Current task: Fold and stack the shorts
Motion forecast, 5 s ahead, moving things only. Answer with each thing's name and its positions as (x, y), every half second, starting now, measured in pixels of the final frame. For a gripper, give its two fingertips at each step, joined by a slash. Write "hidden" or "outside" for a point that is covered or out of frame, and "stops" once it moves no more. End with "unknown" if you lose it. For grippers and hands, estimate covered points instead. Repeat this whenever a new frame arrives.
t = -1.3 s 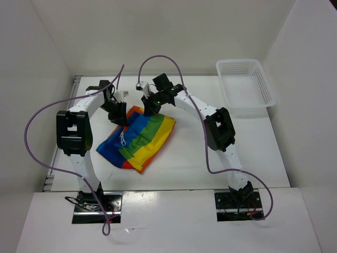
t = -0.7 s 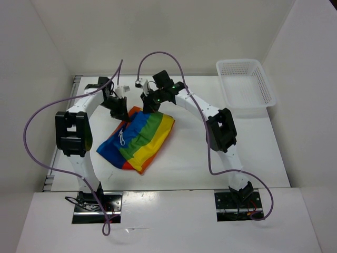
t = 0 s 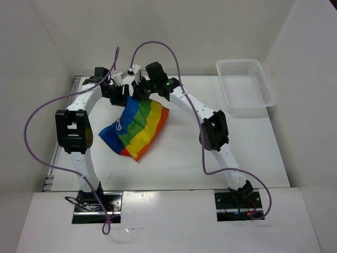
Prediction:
rainbow striped shorts: (135, 128) (135, 126) (134, 125) (135, 123) (132, 122) (138, 127) (153, 138) (151, 136) (148, 135) (143, 129) (140, 125)
robot's left gripper: (127, 106)/(134, 106) (115, 105)/(124, 105) (115, 123)/(125, 123) (111, 111)/(123, 111) (114, 118)/(125, 118) (125, 123)/(125, 123) (136, 136)/(136, 136) (134, 129)/(135, 129) (129, 128)/(134, 127) (123, 122)/(133, 121) (114, 120)/(126, 118)
robot's right gripper: (132, 99)/(132, 99) (137, 99)/(137, 99) (130, 101)/(139, 95) (134, 90)/(149, 83) (160, 130)/(174, 122) (163, 125)/(176, 117) (172, 118)/(181, 113) (183, 135)/(183, 135) (182, 141)/(182, 141) (172, 121)/(173, 121) (161, 99)/(161, 99)

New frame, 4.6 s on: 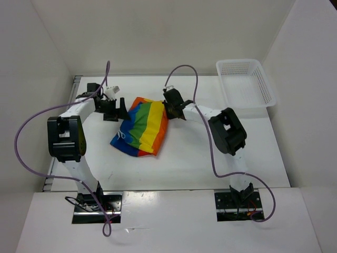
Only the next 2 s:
robot's left gripper: (119, 120)/(130, 119) (114, 115)/(126, 113) (106, 104)/(120, 103) (71, 109)/(88, 105) (68, 114)/(85, 110)
robot's right gripper: (169, 115)/(170, 115) (163, 101)/(163, 101) (176, 105)/(178, 104) (208, 97)/(215, 93) (232, 107)/(243, 104)

